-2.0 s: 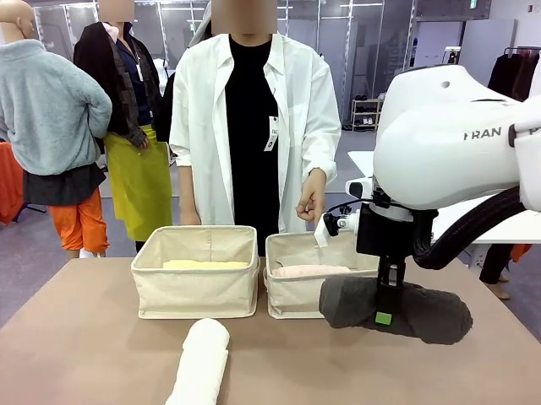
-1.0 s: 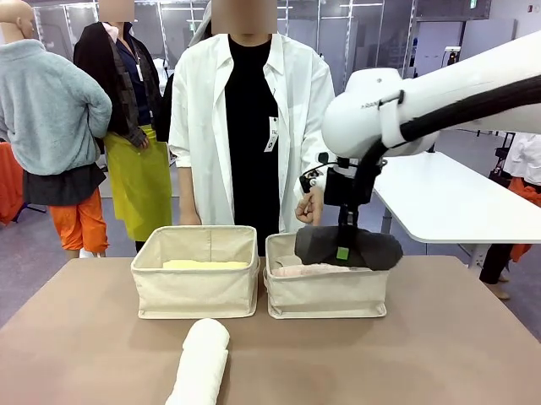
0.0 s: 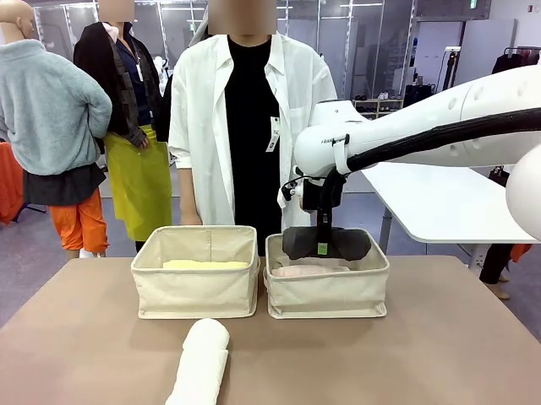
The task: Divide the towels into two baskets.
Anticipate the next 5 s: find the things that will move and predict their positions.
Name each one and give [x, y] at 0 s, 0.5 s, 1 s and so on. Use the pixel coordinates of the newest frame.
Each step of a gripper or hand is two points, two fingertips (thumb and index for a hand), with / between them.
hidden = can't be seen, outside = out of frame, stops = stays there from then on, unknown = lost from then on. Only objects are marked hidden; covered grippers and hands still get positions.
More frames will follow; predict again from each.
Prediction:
dark gray rolled towel: [326, 244] [324, 256] [324, 262] stops
hand on the left: [202, 237]/[197, 249] [203, 238]/[198, 250] [204, 238]/[199, 250] [206, 238]/[201, 250] [208, 239]/[203, 251] [209, 239]/[204, 251] [213, 236]/[208, 248] [217, 228]/[211, 238] [212, 221]/[204, 236] [205, 217]/[196, 237] [205, 214]/[197, 235]
hand on the right: [300, 220]/[314, 240] [302, 229]/[310, 243] [302, 235]/[308, 247] [304, 237]/[309, 249] [306, 237]/[311, 249] [308, 237]/[313, 249] [315, 238]/[320, 249] [328, 238]/[332, 250] [338, 236]/[342, 248] [344, 233]/[347, 245] [339, 235]/[343, 247]
robot's left gripper: outside outside outside outside outside outside outside outside outside outside outside/[19, 322]
robot's right gripper: [323, 236]/[322, 251] [323, 232]/[323, 249] [322, 231]/[322, 248] [322, 231]/[322, 248] [344, 214]/[343, 226] [413, 239]/[411, 232] [490, 260]/[493, 233] outside stops

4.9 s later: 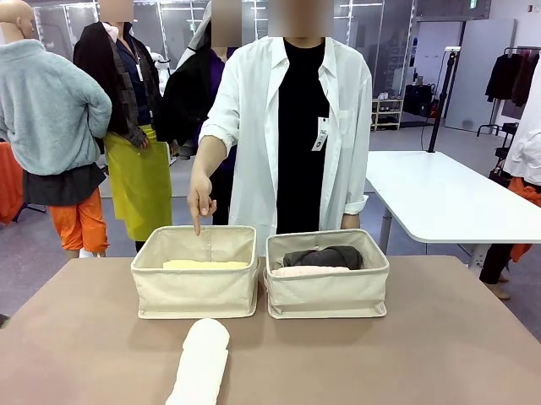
white rolled towel: [199, 370] [199, 370] [199, 370] [199, 370] [199, 370] [199, 370] [204, 370] [210, 371] [215, 372] [216, 369] [201, 357]
hand on the left: [205, 214]/[198, 235] [205, 214]/[194, 235] [199, 216]/[188, 238] [195, 217]/[185, 240] [195, 217]/[185, 241] [194, 217]/[184, 242] [196, 219]/[185, 244] [197, 220]/[187, 245] stops
hand on the right: [341, 235]/[345, 246] [329, 239]/[333, 251] [315, 236]/[320, 248] [309, 235]/[313, 247] stops
robot's left gripper: outside/[5, 326] [70, 296]/[69, 312] [138, 299]/[116, 311] [187, 319]/[154, 330] [192, 327]/[158, 338] [200, 352]/[162, 363] [216, 366]/[176, 378] [229, 372]/[189, 383] [229, 387]/[215, 390] [228, 383]/[225, 384] [217, 373]/[201, 371]

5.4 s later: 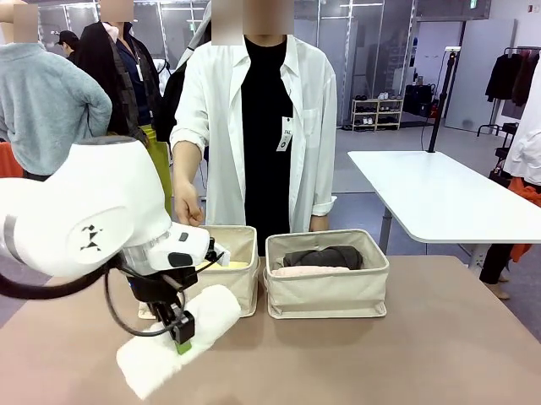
white rolled towel: [178, 341] [170, 340] [167, 293] [182, 257] [204, 241] [200, 249] [197, 262] hidden hidden hidden hidden
hand on the left: [200, 220]/[190, 246] [200, 220]/[191, 246] [201, 220]/[192, 244] [202, 224]/[194, 244] [203, 231]/[197, 245] [206, 236]/[201, 248] [208, 237]/[203, 249] [208, 236]/[203, 248] stops
robot's left gripper: [187, 351]/[177, 340] [169, 353]/[169, 338] [159, 317]/[164, 301] [186, 255]/[189, 242] [202, 247]/[205, 236] [195, 256]/[202, 235] [196, 255]/[203, 231] [198, 256]/[204, 231] [197, 257]/[204, 231] [194, 250]/[199, 226] [141, 249]/[149, 233]

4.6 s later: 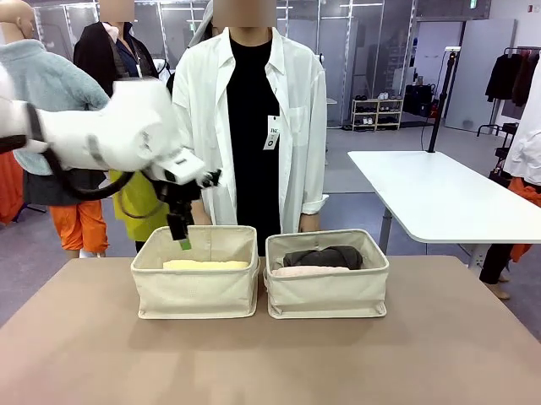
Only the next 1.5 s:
robot's left gripper: [188, 247]/[193, 224] [122, 251]/[133, 239] outside/[15, 279] outside

